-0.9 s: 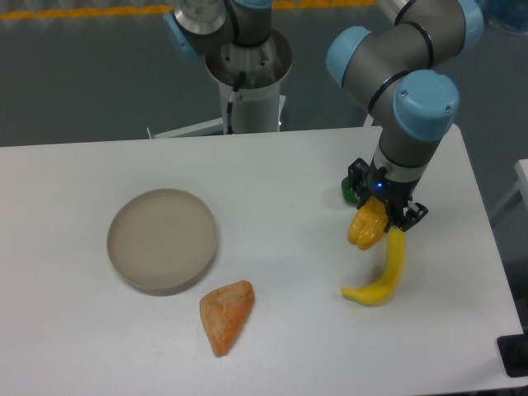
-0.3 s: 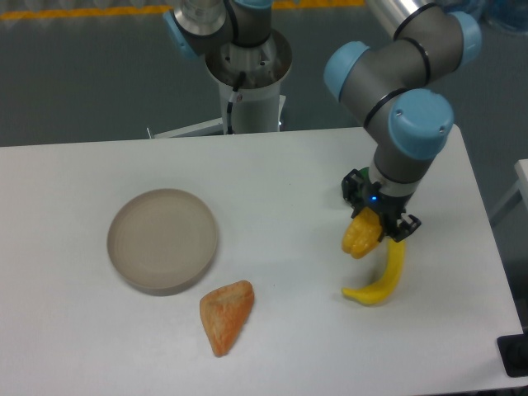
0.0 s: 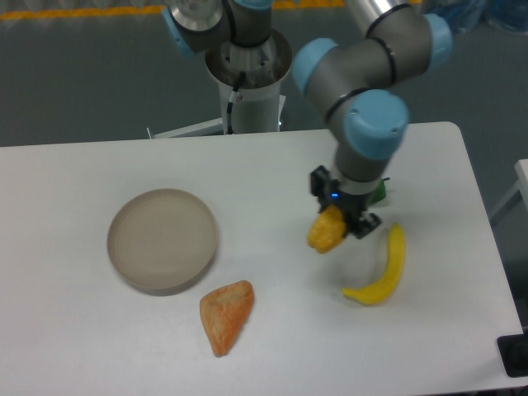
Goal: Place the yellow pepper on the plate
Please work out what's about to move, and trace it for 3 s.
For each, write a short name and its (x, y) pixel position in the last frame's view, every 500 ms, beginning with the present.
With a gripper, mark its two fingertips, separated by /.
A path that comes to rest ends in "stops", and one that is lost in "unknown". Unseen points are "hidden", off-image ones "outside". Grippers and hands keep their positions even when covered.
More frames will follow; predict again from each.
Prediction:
yellow pepper: (328, 229) (217, 219) (162, 220) stops
gripper: (340, 228)/(329, 217) (232, 216)/(224, 206) (179, 215)/(170, 202) (171, 235)/(148, 200) (233, 236)/(204, 206) (351, 242)/(314, 213) (379, 259)/(342, 228)

